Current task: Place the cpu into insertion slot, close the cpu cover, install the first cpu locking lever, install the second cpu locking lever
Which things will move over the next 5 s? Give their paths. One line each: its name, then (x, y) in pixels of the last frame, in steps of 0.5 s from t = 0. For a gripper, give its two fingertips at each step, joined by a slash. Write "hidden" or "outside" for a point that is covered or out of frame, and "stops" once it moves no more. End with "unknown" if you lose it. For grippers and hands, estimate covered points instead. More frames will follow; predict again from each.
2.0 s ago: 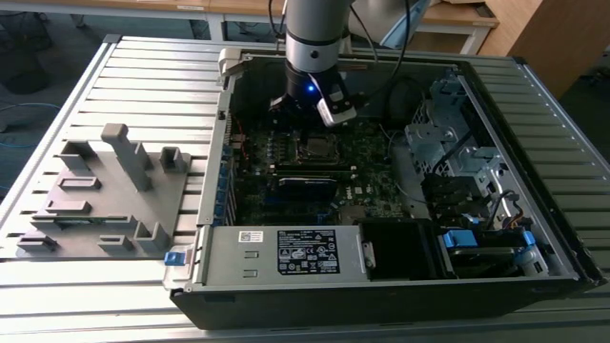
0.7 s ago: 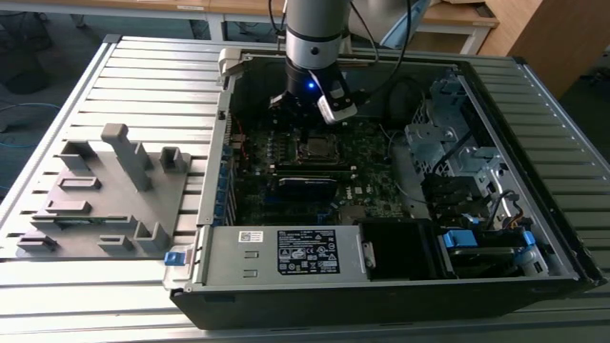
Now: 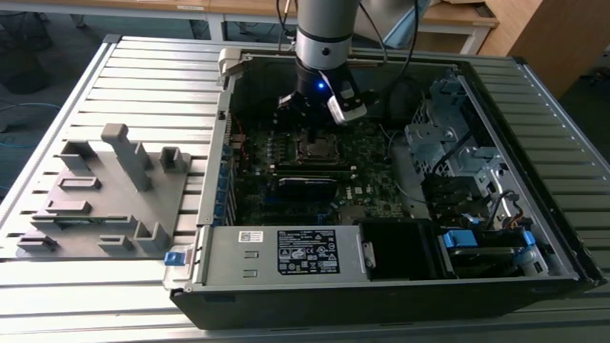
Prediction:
gripper: (311, 140)/(311, 140) (317, 140)/(317, 140) (321, 140)/(321, 140) (322, 139)/(321, 139) (322, 138)/(322, 138) (322, 138)/(322, 138) (322, 137)/(322, 137) (322, 135)/(322, 135) (323, 133)/(322, 133) (323, 130)/(323, 130) (323, 127)/(323, 127)

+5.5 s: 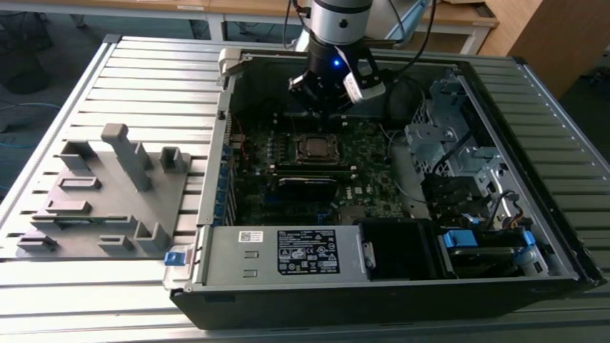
gripper: (323, 126)/(323, 126) (323, 126)/(323, 126) (324, 125)/(323, 125) (324, 125)/(324, 125) (324, 124)/(324, 124) (324, 124)/(324, 124) (324, 124)/(324, 124) (327, 124)/(327, 124) (332, 124)/(332, 124) (337, 124)/(337, 124) (341, 124)/(341, 124)

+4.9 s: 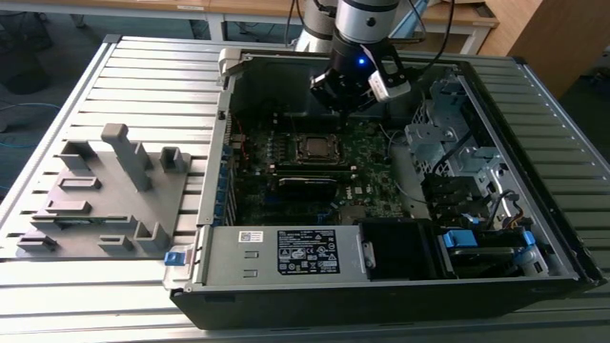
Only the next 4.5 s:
gripper: (341, 124)/(340, 124) (341, 124)/(341, 124) (334, 125)/(334, 125) (328, 127)/(328, 127) (326, 129)/(326, 129) (325, 132)/(325, 132) stops

